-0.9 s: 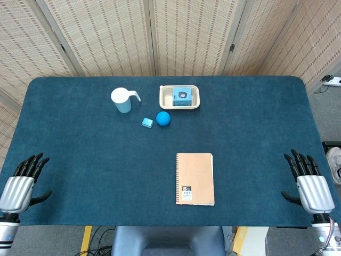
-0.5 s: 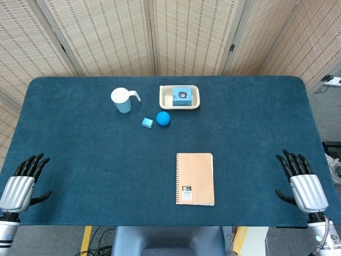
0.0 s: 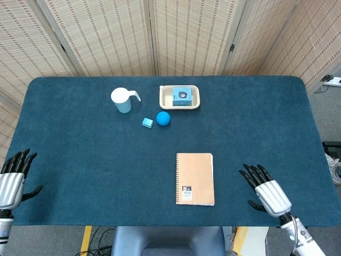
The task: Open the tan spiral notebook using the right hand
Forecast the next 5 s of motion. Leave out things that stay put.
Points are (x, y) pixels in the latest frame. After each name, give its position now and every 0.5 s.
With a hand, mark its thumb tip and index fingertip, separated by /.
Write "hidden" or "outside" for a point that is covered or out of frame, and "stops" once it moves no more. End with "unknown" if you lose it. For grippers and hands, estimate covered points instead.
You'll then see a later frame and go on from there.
tan spiral notebook: (195, 179) (195, 179) (195, 179) (195, 179) (195, 179) (194, 178) (188, 176) (183, 174) (176, 173) (167, 174) (163, 174)
left robot hand: (42, 186)/(37, 154) (36, 185)/(28, 152) (32, 183)/(22, 150) (32, 183)/(21, 150) (31, 183)/(21, 150) (31, 183)/(21, 150) (27, 182)/(16, 150) (11, 180)/(5, 149) outside outside outside
right robot hand: (248, 201)/(239, 171) (232, 195)/(222, 168) (222, 191)/(210, 167) (217, 189)/(207, 165) (215, 188)/(205, 164) (213, 187)/(203, 163) (203, 184)/(194, 159) (184, 176)/(169, 154) (165, 176)/(147, 153) (152, 175)/(134, 152) (160, 172)/(145, 149)

